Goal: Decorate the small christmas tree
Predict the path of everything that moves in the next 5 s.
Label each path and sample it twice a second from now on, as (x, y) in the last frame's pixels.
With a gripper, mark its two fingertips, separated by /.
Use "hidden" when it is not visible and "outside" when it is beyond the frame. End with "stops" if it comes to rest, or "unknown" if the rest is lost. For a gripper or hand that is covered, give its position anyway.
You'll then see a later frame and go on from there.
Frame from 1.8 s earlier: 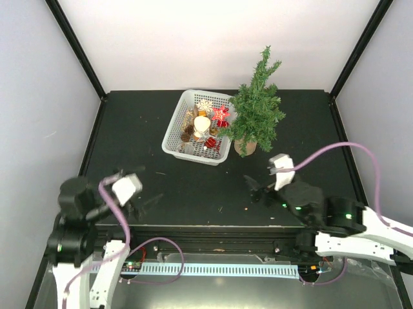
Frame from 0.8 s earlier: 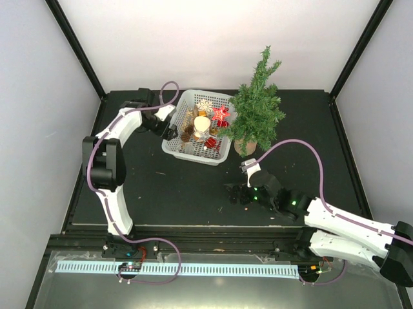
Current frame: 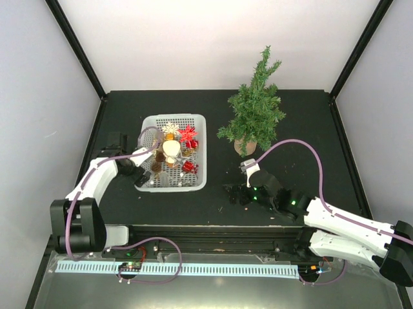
white perforated plastic basket: (172, 153) (161, 160) stops
silver star topper: (179, 158) (170, 166) (169, 167) (169, 167) (169, 167) (169, 167) (171, 167) stops
string of white bulb lights: (166, 179) (153, 184) stops
left gripper: (148, 171)/(150, 176) (129, 158)/(132, 164) (157, 156)/(156, 167) (164, 158)/(163, 167) (167, 160)/(163, 167) (168, 160)/(166, 168) (170, 163)/(168, 170) (168, 162)/(166, 167) (168, 158)/(166, 162) (169, 158)/(167, 163) (170, 161)/(168, 166)
right gripper: (223, 185)/(231, 190) (220, 185)/(229, 190) (217, 186)/(225, 191) (215, 187)/(222, 192) (209, 185)/(217, 190) stops

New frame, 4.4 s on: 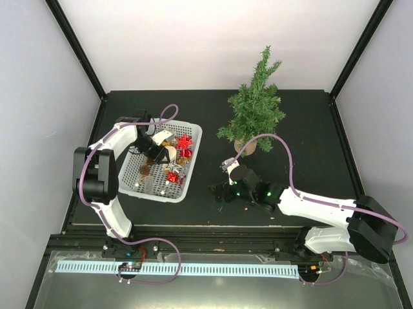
silver star topper: (174, 167) (174, 167) (176, 167) (177, 166) (179, 162) (173, 147) (167, 149) (166, 158) (169, 175) (171, 185) (173, 193)
left gripper: (169, 157)/(167, 163) (169, 161)/(167, 166) (172, 163)/(170, 168) (173, 163)/(171, 167) (173, 160)/(171, 163) (167, 148)/(165, 150) (162, 149)/(160, 152) (161, 159)/(159, 162) (164, 175)/(162, 178) (166, 185)/(164, 187) (168, 191)/(167, 194)
right gripper: (209, 186)/(217, 191) (209, 187)/(217, 191) (209, 187)/(216, 191) (208, 187)/(216, 191) (208, 187)/(216, 191) (208, 187)/(216, 191) (207, 188)/(215, 193) (204, 190)/(212, 195) (192, 193)/(201, 199) (184, 195)/(193, 201) (180, 195)/(187, 201)

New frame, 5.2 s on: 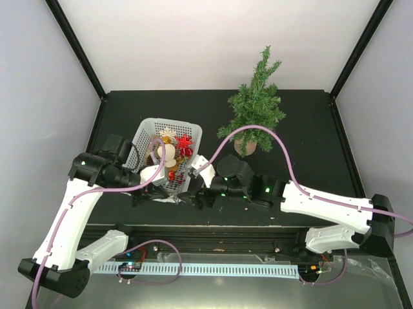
silver star topper: (174, 197) (175, 198) (176, 199) (184, 186) (222, 121) (254, 65) (260, 50) (266, 34) (256, 51) (222, 78) (180, 145)
left gripper: (169, 194)/(168, 197) (169, 196)/(168, 199) (169, 198)/(167, 201) (165, 189)/(166, 200) (165, 174)/(167, 183) (170, 171)/(177, 184) (173, 170)/(180, 185) (177, 169)/(182, 185) (177, 169)/(183, 185) (173, 166)/(180, 182) (145, 150)/(156, 161)
right gripper: (177, 195)/(185, 201) (177, 195)/(183, 200) (177, 196)/(181, 199) (185, 183)/(188, 187) (224, 121)/(226, 124) (255, 65)/(258, 66) (262, 50)/(265, 52) (270, 36)/(272, 39) (260, 50)/(262, 53) (226, 77)/(228, 81) (182, 140)/(184, 144)

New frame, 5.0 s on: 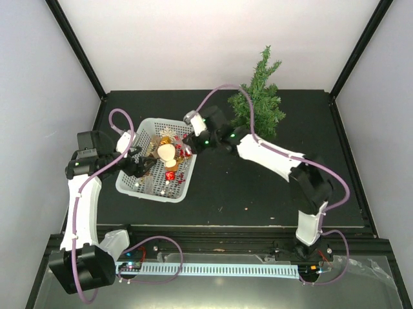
silver star topper: (180, 144) (181, 156) (182, 160) stops
string of white bulb lights: (152, 184) (152, 184) (152, 184) (152, 184) (153, 185) (151, 179) (150, 172) (158, 165) (165, 164) (169, 169) (167, 171)
left gripper: (145, 149)/(157, 160) (143, 155)/(149, 165) (140, 176)/(147, 179) (143, 185)/(153, 184) (148, 177)/(156, 175) (146, 165)/(151, 163) (142, 151)/(145, 150) (143, 135)/(146, 134) (152, 138)/(155, 136) (155, 152)/(158, 150) (153, 157)/(157, 155)
right gripper: (183, 140)/(185, 143) (176, 148)/(182, 154) (183, 144)/(190, 152) (194, 141)/(201, 149) (197, 139)/(205, 147) (208, 142)/(216, 150) (216, 150)/(225, 159) (201, 173)/(212, 182) (173, 177)/(185, 187) (162, 172)/(172, 180) (168, 167)/(174, 172)

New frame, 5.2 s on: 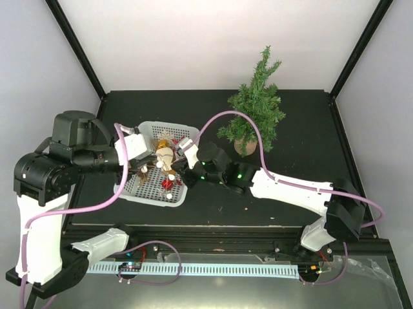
string of white bulb lights: (166, 171) (193, 169) (204, 161) (214, 153) (225, 147) (229, 148) (232, 149) (234, 149) (234, 149) (234, 148) (236, 151)
left gripper: (153, 158)/(156, 156) (158, 172)/(164, 185) (177, 171)/(183, 183) (196, 169)/(203, 180) (218, 164)/(225, 176) (212, 155)/(220, 167) (205, 147)/(212, 159) (200, 152)/(204, 165) (205, 169)/(204, 186) (214, 174)/(210, 191) (217, 175)/(213, 186)
right gripper: (171, 165)/(174, 169) (192, 141)/(195, 143) (208, 118)/(211, 121) (225, 96)/(228, 99) (241, 77)/(244, 80) (245, 78)/(248, 81) (249, 80)/(252, 82) (251, 80)/(254, 83) (250, 79)/(253, 82) (250, 79)/(253, 82) (254, 83)/(257, 85)

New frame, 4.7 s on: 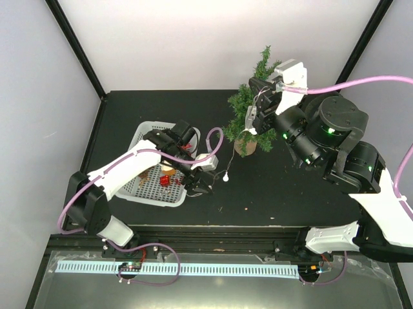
string of white bulb lights: (234, 147) (237, 154) (239, 143) (239, 130) (242, 121) (240, 120) (241, 120) (240, 123) stops
left gripper: (217, 176)/(212, 192) (216, 173)/(215, 179) (205, 126)/(206, 129) (201, 100)/(202, 103) (205, 87)/(205, 90) (208, 87)/(209, 90) (208, 89)/(209, 92) (209, 97)/(209, 100) (208, 101)/(208, 104) stops
right gripper: (250, 79)/(253, 82) (258, 86)/(262, 88) (282, 89)/(285, 92) (286, 106)/(289, 108) (286, 119)/(290, 120) (282, 123)/(286, 123) (279, 127)/(282, 128) (279, 128)/(285, 130) (274, 114)/(278, 125) (268, 115)/(268, 130) (273, 123)/(272, 137)

